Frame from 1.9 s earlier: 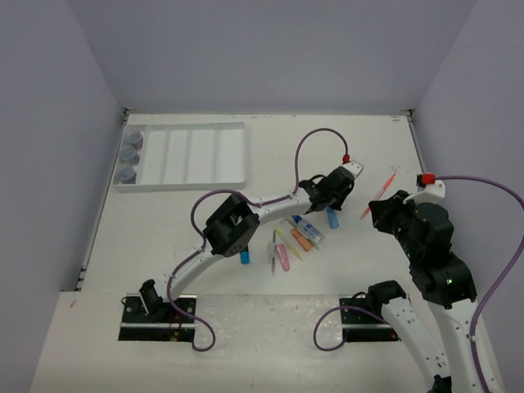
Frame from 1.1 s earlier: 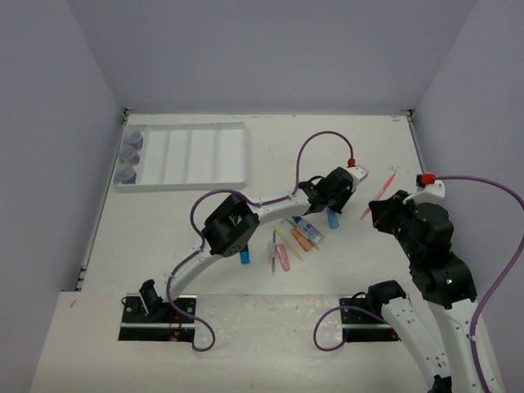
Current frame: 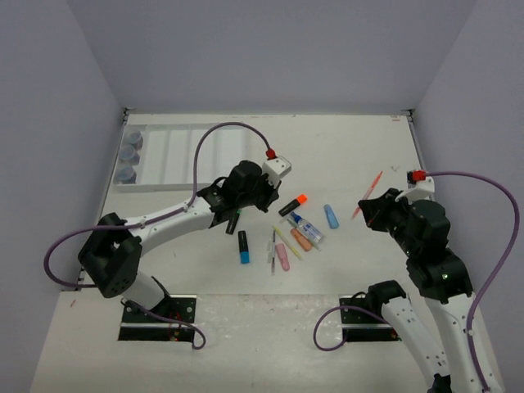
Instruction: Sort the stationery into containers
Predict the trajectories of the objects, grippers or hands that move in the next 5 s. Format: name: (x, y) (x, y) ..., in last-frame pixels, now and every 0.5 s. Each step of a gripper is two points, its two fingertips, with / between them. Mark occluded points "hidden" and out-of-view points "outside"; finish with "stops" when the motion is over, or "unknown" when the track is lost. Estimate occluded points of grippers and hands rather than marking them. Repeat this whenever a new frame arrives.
thin orange pen: (367, 195) (336, 202) stops
clear cap of orange pen: (264, 233) (264, 233) (264, 233) (264, 233) (264, 233) (264, 233) (264, 233) hidden hidden hidden (260, 215)
robot's left gripper: (277, 196)/(277, 196) (256, 227)/(257, 227) (256, 220)/(263, 223) (249, 212)/(272, 223) (267, 209)/(288, 229) (255, 222)/(260, 235) (257, 234)/(259, 241) (261, 233)/(263, 240) (263, 235)/(265, 242) (264, 234)/(264, 235) (261, 202)/(261, 203)
robot's right gripper: (362, 201)/(363, 202) (333, 209)/(334, 209) stops

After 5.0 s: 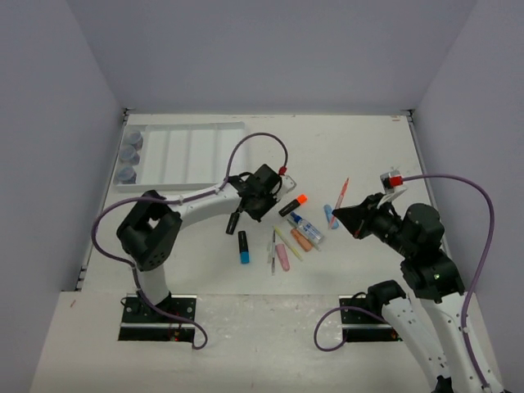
thin orange pen: (339, 203) (293, 213) (281, 207) (281, 208) (282, 206) (282, 205) (283, 203) (282, 198) (281, 190) (276, 188) (276, 191)
clear cap of orange pen: (259, 219) (270, 155) (281, 171) (282, 173) (283, 172) (283, 171) (284, 170) (281, 168) (275, 162) stops
robot's left gripper: (259, 213)/(259, 213) (271, 157)/(271, 157) (281, 172)/(281, 173) (283, 172)/(283, 173) (283, 172)/(283, 173) (283, 172)/(284, 173) (284, 172)/(284, 172) (281, 171)/(281, 172) (279, 172)/(280, 174) (281, 179)/(281, 179) (276, 173)/(281, 188)
robot's right gripper: (335, 210)/(336, 209) (291, 222)/(291, 221) (278, 216)/(279, 215) (278, 219)/(278, 219) (281, 219)/(281, 218) (280, 216)/(281, 216) (282, 211)/(282, 210) (282, 204)/(282, 204) (281, 198)/(281, 197) (272, 199)/(274, 194) (265, 198)/(266, 197)

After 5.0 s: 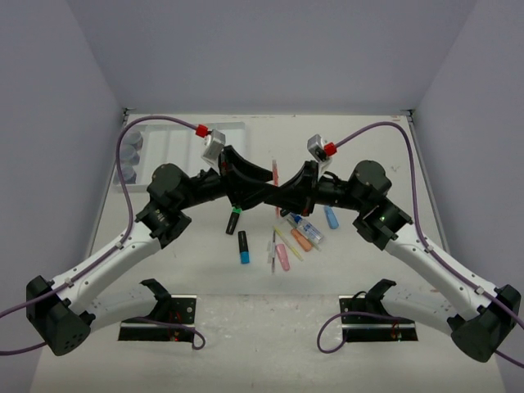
thin orange pen: (276, 191) (275, 194) (274, 195) (270, 190) (263, 184) (269, 193) (271, 195) (255, 156) (165, 140) (163, 150) (161, 157)
clear cap of orange pen: (274, 164) (272, 167) (271, 169) hidden hidden hidden hidden hidden hidden hidden (161, 146)
robot's left gripper: (277, 175)/(280, 188) (266, 154)/(278, 178) (278, 167)/(279, 172) (276, 167)/(276, 167) (263, 158)/(263, 158) (269, 167)/(269, 167) (272, 167)/(272, 167) (249, 121)/(249, 121) (156, 109)/(156, 109) (154, 133)/(154, 133) (144, 131)/(165, 131)
robot's right gripper: (265, 198)/(266, 197) (265, 204)/(265, 203) (265, 206)/(266, 204) (262, 197)/(262, 196) (254, 187)/(255, 185) (258, 200)/(258, 199) (262, 204)/(262, 196) (272, 215)/(282, 188) (293, 199)/(317, 184) (289, 201)/(313, 187) (285, 203)/(309, 189)

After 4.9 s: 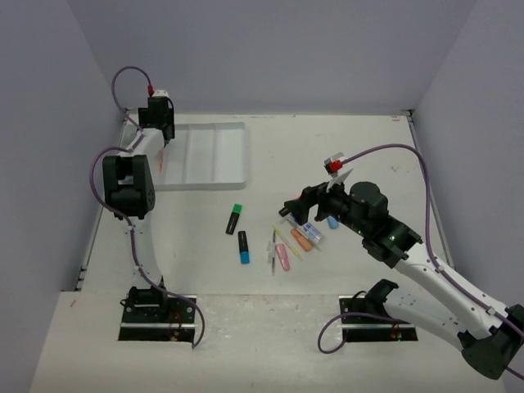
thin yellow pen: (288, 243) (288, 243) (288, 243) (288, 241) (287, 240) (316, 209) (341, 189) (338, 195) (336, 196) stops
robot's left gripper: (145, 133)/(163, 133) (136, 108)/(165, 97) (171, 181)/(199, 181) (176, 192)/(203, 194) (178, 193)/(204, 196) (184, 195)/(209, 196) (280, 205)/(289, 209) (286, 211)/(290, 214) (283, 214)/(286, 216) (283, 219)/(286, 221) (285, 219)/(285, 219)
robot's right gripper: (286, 202)/(310, 189) (281, 203)/(298, 196) (288, 229)/(293, 226) (288, 240)/(293, 238) (287, 241)/(289, 240) (292, 221)/(294, 220) (342, 193)/(344, 193) (337, 198)/(339, 198) (335, 199)/(336, 199) stops

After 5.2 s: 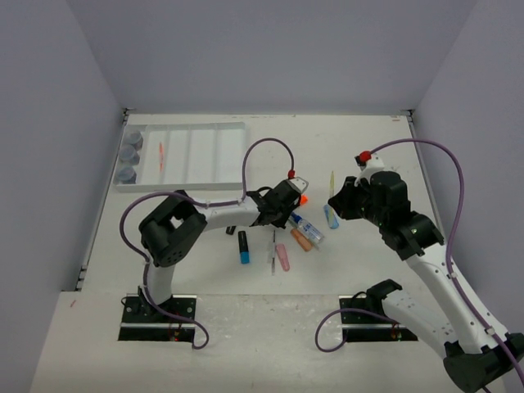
thin yellow pen: (332, 197) (291, 226) (282, 225) (282, 222) (282, 216) (282, 213) (277, 205) (274, 198) (275, 201) (274, 203) (273, 206)
clear cap of yellow pen: hidden (276, 173) (280, 179) (280, 179) (281, 182) (282, 182) (276, 177) (274, 171) (277, 174) (274, 177) (272, 180)
robot's left gripper: (281, 219)/(281, 219) (274, 174)/(274, 174) (281, 185)/(281, 185) (279, 181)/(279, 181) (281, 183)/(281, 183) (282, 186)/(282, 186) (277, 181)/(277, 181) (274, 186)/(275, 187) (278, 192)/(278, 192) (266, 179)/(275, 194) (266, 167)/(272, 176)
robot's right gripper: (330, 200)/(332, 200) (291, 227)/(291, 227) (280, 225)/(281, 224) (280, 226)/(281, 225) (281, 220)/(282, 219) (282, 216)/(283, 215) (276, 206)/(277, 206) (272, 200)/(272, 199) (262, 207)/(264, 202) (261, 210)/(261, 209) (260, 219)/(260, 217)

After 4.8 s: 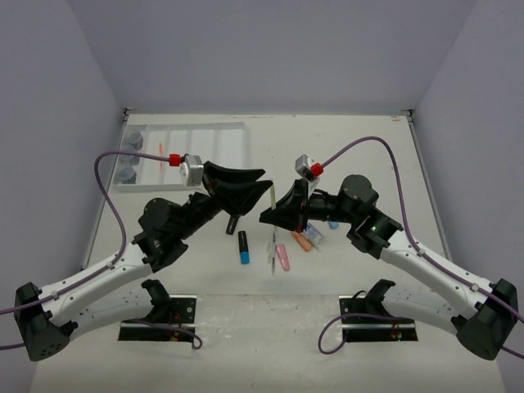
thin yellow pen: (273, 206) (273, 205) (270, 201) (259, 188) (236, 166) (178, 153) (157, 154) (152, 162) hidden hidden (146, 164)
clear cap of yellow pen: (272, 180) hidden hidden hidden hidden hidden hidden hidden hidden hidden (147, 148)
robot's left gripper: (264, 171)/(271, 180) (279, 177)/(280, 180) (277, 176)/(277, 176) (250, 157)/(250, 158) (239, 128)/(240, 128) (157, 111)/(158, 111) (151, 124)/(151, 124) (142, 131)/(163, 131) (116, 108)/(146, 96) (166, 193)/(193, 188) (173, 193)/(200, 192)
robot's right gripper: (260, 217)/(260, 216) (260, 219)/(260, 217) (260, 210)/(261, 208) (244, 193)/(244, 191) (255, 199)/(267, 182) (281, 187)/(301, 175) (279, 188)/(299, 177) (278, 189)/(298, 179) (271, 199)/(290, 195) (284, 228)/(288, 228) (295, 228)/(298, 227)

